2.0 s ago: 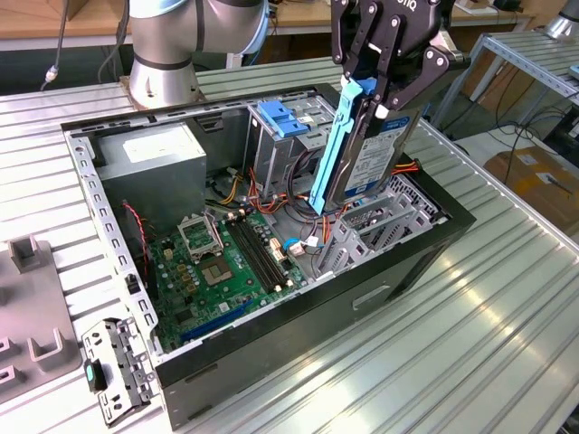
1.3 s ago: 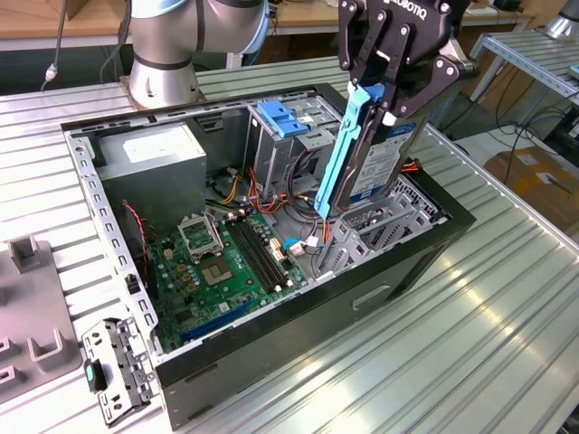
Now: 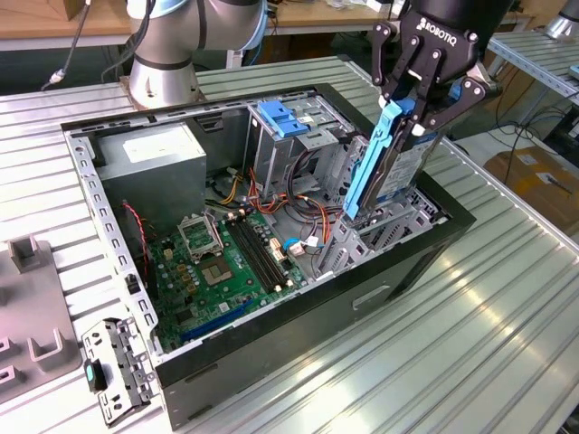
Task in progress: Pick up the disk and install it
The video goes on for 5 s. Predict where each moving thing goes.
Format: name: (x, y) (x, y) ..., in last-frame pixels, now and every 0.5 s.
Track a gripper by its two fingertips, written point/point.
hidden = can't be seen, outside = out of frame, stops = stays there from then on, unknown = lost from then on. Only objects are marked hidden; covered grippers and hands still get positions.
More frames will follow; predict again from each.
hard disk in blue caddy: (395, 160) (395, 163) (394, 167) (394, 169) (394, 174) (391, 183) (389, 192) (385, 198) (383, 204) (379, 212) (374, 222)
gripper: (386, 131)/(403, 146) (385, 135)/(402, 150) (385, 138)/(402, 153) (385, 141)/(402, 156) (385, 144)/(402, 159) (383, 149)/(400, 164) (378, 163)/(394, 177) (375, 170)/(390, 185) (373, 177)/(388, 192) (370, 185)/(384, 199) (370, 187)/(384, 202)

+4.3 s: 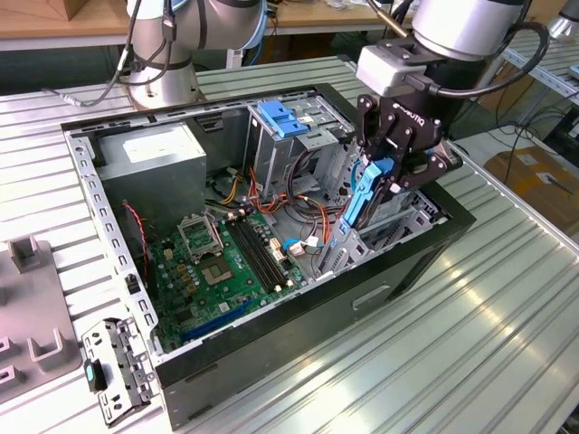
hard disk in blue caddy: (381, 208) (376, 218) (371, 228) (366, 238) stops
gripper: (371, 182)/(385, 197) (370, 187)/(384, 202) (370, 187)/(384, 202) (368, 185)/(386, 204) (368, 191)/(384, 207) (372, 203)/(375, 206) (374, 204)/(374, 204) (373, 204)/(374, 205) (373, 204)/(374, 205) (376, 203)/(376, 204) (388, 199)/(388, 199)

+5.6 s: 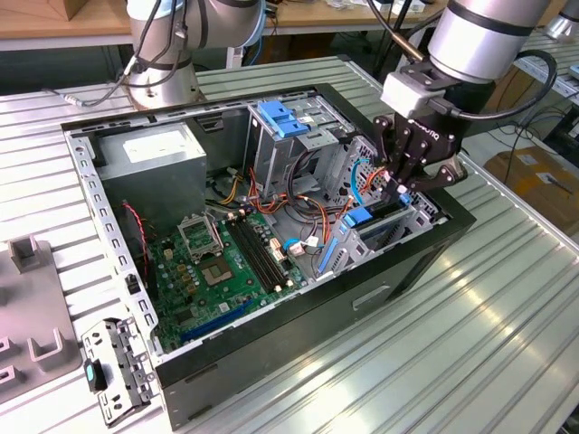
gripper: (392, 197)/(392, 198) (393, 195)/(394, 195) (400, 192)/(400, 192) (401, 191)/(402, 192) (404, 188)/(404, 188) (408, 185)/(408, 186) (412, 183)/(412, 184) (413, 183)/(413, 183) (417, 179)/(417, 179) (419, 177)/(419, 177) (422, 172)/(423, 172)

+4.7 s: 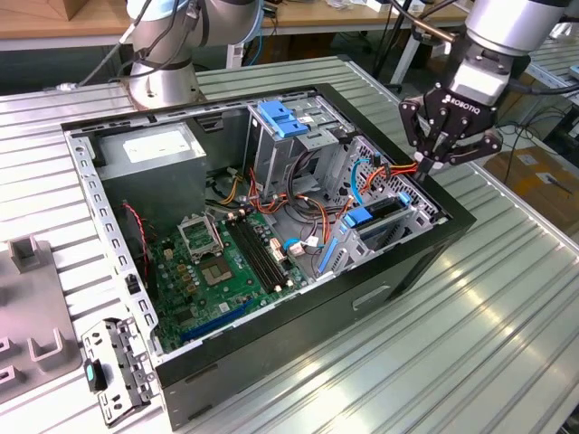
gripper: (421, 175)/(421, 175) (422, 172)/(423, 172) (424, 169)/(424, 170) (425, 166)/(425, 167) (425, 165)/(426, 166) (426, 165)/(427, 165) (427, 163)/(427, 163) (427, 160)/(427, 161) stops

